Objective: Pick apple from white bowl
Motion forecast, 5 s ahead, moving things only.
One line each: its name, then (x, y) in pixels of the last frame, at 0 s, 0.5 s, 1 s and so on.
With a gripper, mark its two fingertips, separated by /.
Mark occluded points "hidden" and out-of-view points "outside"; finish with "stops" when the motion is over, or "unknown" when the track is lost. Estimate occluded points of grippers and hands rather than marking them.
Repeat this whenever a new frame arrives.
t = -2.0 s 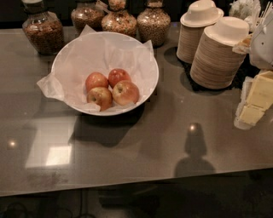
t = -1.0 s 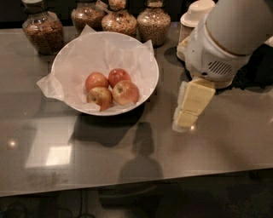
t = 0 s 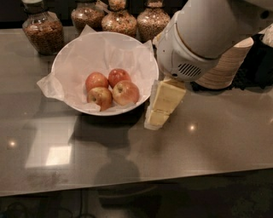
robot gripper with yellow fingers: (152, 127)/(156, 46) (137, 112)/(140, 44) (126, 93)/(127, 50) (125, 96)/(126, 52) (126, 98)/(127, 54) (125, 99)/(127, 56) (123, 101)/(127, 59) (122, 105)/(126, 65) (117, 108)/(120, 70) (115, 110)/(119, 74) (115, 111)/(119, 75)

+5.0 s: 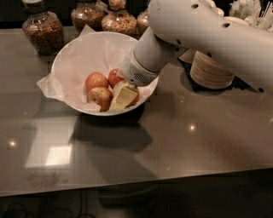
large red-yellow apple: (126, 93) (126, 93) (127, 92) (127, 92) (127, 93) (127, 93) (127, 93) (127, 92) (126, 91) (118, 82) (113, 71)
robot gripper with yellow fingers: (115, 111)/(119, 75) (121, 109)/(127, 74) (127, 108)/(135, 73) (130, 107)/(138, 73) (126, 109)/(133, 74) (121, 112)/(130, 76) (122, 111)/(129, 78) (123, 108)/(128, 80) (120, 106)/(125, 79) (114, 96)/(117, 71) (110, 85)/(112, 60)

